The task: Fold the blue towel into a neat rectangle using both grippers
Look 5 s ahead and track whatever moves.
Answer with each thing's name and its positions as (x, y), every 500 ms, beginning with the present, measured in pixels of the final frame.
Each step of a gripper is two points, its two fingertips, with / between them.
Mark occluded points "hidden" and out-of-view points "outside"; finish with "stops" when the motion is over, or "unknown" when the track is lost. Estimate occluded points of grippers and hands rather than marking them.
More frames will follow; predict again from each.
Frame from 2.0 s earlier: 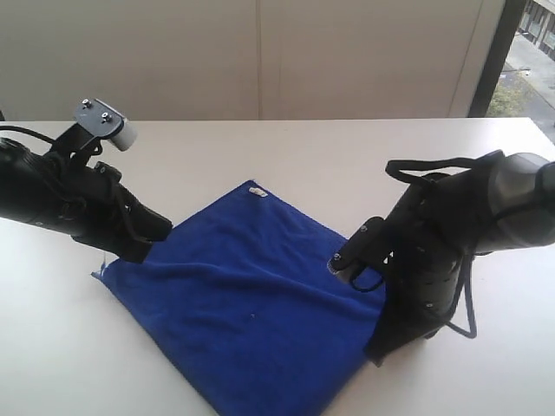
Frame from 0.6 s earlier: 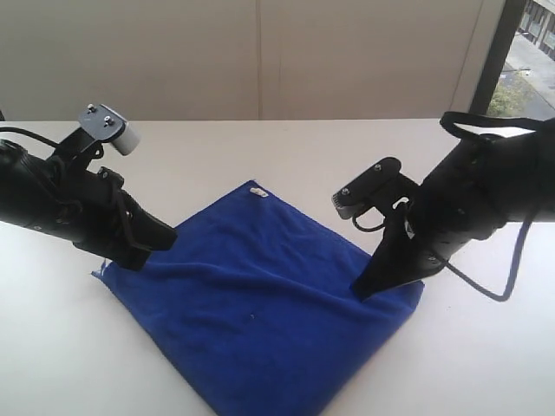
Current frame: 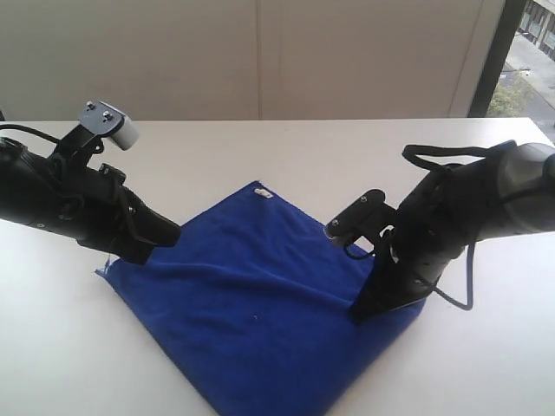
blue towel: (260, 301) (256, 317) (255, 325) (264, 317) (278, 301) (292, 286) stops
robot's left gripper: (179, 236)/(181, 237) (180, 236)/(182, 238) (181, 238)/(183, 240) (174, 254)/(176, 256) (171, 250)/(174, 251) (171, 250)/(173, 251) (171, 250)/(173, 251) (171, 250)/(173, 251) (197, 280)/(198, 283) (150, 290)/(150, 293) (160, 313)/(144, 363)
robot's right gripper: (392, 303)/(392, 303) (381, 355)/(381, 355) (347, 303)/(347, 303) (279, 216)/(279, 216) (295, 221)/(295, 221) (343, 209)/(343, 209) (341, 210)/(341, 210) (375, 177)/(375, 177) (390, 237)/(390, 237) (421, 296)/(421, 296) (403, 359)/(400, 314)

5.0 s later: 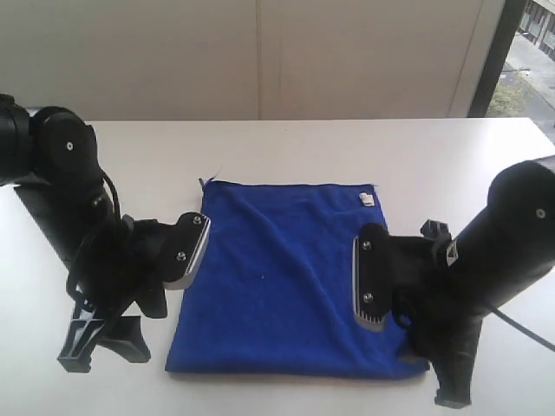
blue towel: (293, 283) (293, 283) (293, 283) (293, 283) (293, 283) (290, 290) (288, 297) (288, 315) (289, 303) (289, 292) (288, 280)
robot's left gripper: (160, 313)/(144, 363) (187, 327)/(175, 377) (190, 334)/(180, 385) (191, 342)/(181, 392) (191, 346)/(182, 392) (188, 373)/(186, 382) (180, 378)/(179, 386) (169, 400)/(168, 408) (168, 367)/(167, 376) (186, 309)/(186, 317) (193, 260)/(194, 268)
robot's right gripper: (403, 359)/(400, 314) (414, 388)/(404, 332) (413, 400)/(402, 345) (410, 391)/(402, 348) (410, 391)/(403, 351) (408, 375)/(408, 372) (420, 380)/(420, 379) (431, 409)/(431, 407) (413, 368)/(413, 366) (409, 308)/(409, 307) (398, 267)/(399, 266)

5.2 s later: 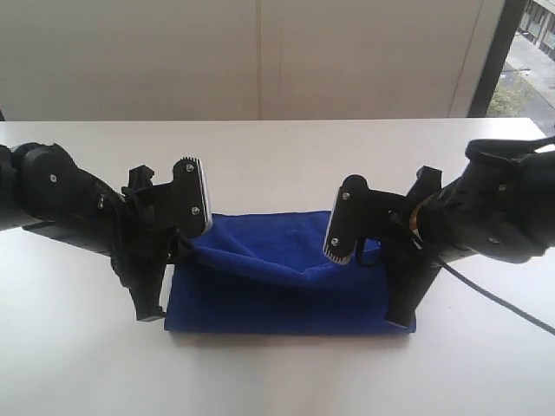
blue towel: (287, 276) (285, 268) (282, 259) (278, 251) (277, 251) (275, 250) (273, 248) (270, 247) (269, 246) (269, 246) (271, 250)
robot's left gripper: (195, 252)/(196, 260) (195, 229)/(197, 236) (206, 218)/(208, 224) (200, 203)/(202, 209) (199, 214)/(202, 220) (199, 213)/(201, 219) (188, 183)/(208, 226) (168, 149)/(193, 195) (166, 173)/(173, 184) (210, 172)/(212, 174) (227, 216)/(229, 217)
robot's right gripper: (385, 257)/(385, 256) (382, 236)/(382, 234) (363, 221)/(363, 220) (368, 208)/(368, 206) (367, 219)/(368, 218) (360, 231)/(360, 230) (351, 242)/(366, 209) (363, 213)/(383, 172) (381, 188)/(414, 166) (364, 217)/(364, 217) (321, 267)/(321, 267)

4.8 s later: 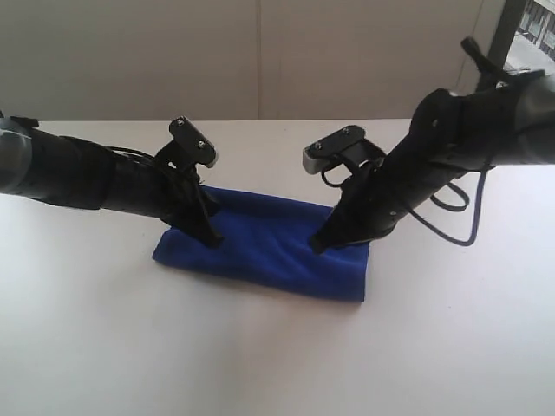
blue towel: (269, 246) (274, 256) (279, 266) (284, 276) (291, 283) (293, 286) (286, 283) stops
robot's left gripper: (224, 207)/(226, 209) (219, 244)/(220, 245) (205, 256)/(207, 257) (204, 301)/(206, 302) (208, 243)/(210, 245) (234, 223)/(236, 224) (222, 236)/(224, 237) (215, 207)/(217, 208) (229, 243)/(231, 245) (211, 225)/(213, 227) (233, 211)/(235, 213)
robot's right gripper: (329, 246)/(329, 246) (327, 289)/(327, 289) (346, 301)/(346, 301) (369, 321)/(369, 320) (372, 269)/(372, 268) (368, 247)/(368, 247) (361, 244)/(361, 244) (362, 253)/(362, 253) (362, 253)/(362, 253) (362, 253)/(362, 253) (363, 200)/(364, 200)

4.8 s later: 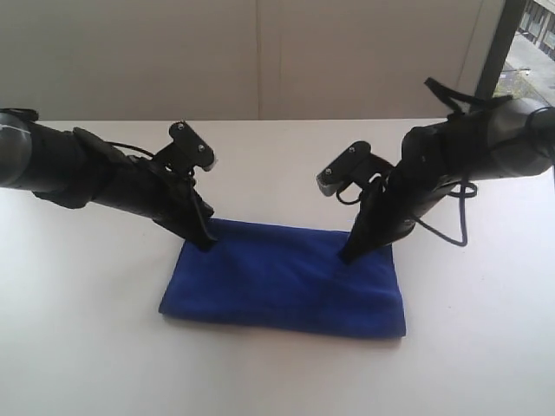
robot's left gripper: (217, 214)/(219, 216) (246, 251)/(247, 253) (250, 273)/(252, 274) (248, 256)/(250, 258) (197, 198)/(199, 200) (173, 183)/(175, 184) (139, 124)/(141, 125) outside outside outside outside
robot's right gripper: (363, 241)/(363, 240) (377, 234)/(377, 234) (372, 224)/(372, 224) (382, 235)/(382, 235) (358, 260)/(358, 260) (355, 248)/(355, 248) (363, 185)/(363, 185) (541, 168)/(541, 168) (537, 302)/(537, 302) stops

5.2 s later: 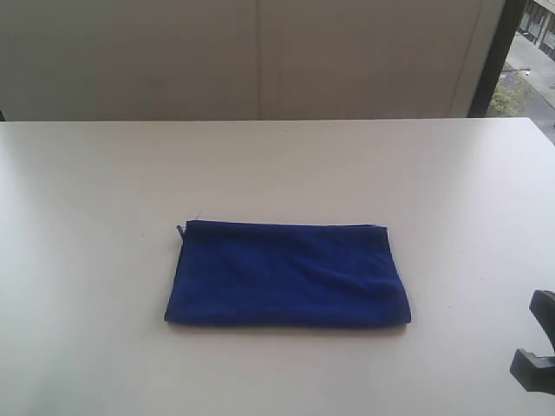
robot's right gripper: (537, 303)/(537, 303) (536, 303)/(537, 303) (536, 303)/(537, 303) (536, 303)/(537, 303) (543, 298)/(543, 298) outside outside outside outside stops

